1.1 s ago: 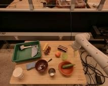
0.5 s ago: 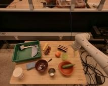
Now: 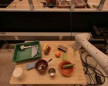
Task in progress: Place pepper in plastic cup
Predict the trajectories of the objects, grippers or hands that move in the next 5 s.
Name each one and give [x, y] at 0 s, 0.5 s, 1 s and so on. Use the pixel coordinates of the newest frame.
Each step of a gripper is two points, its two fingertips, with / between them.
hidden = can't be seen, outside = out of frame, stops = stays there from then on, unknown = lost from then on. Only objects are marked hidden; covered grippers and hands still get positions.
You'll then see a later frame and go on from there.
robot's right gripper: [74, 56]/[69, 46] [74, 55]/[69, 46] [74, 55]/[69, 46] [74, 56]/[69, 46] [75, 56]/[70, 47] [78, 63]/[72, 52] [79, 67]/[73, 56] [78, 68]/[72, 58] [75, 69]/[71, 61] [74, 68]/[71, 62] [73, 66]/[72, 64]

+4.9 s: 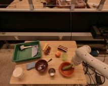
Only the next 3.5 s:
green pepper: [68, 67] [68, 66] [69, 62] [68, 57] [68, 54] [68, 54] [68, 55] [67, 55]
robot's right gripper: [73, 66]/[72, 64] [73, 65]/[72, 63] [74, 60]/[73, 58] [73, 54]/[72, 52] [74, 53]/[73, 51] [74, 54]/[72, 50] [74, 57]/[70, 47] [74, 57]/[69, 48]

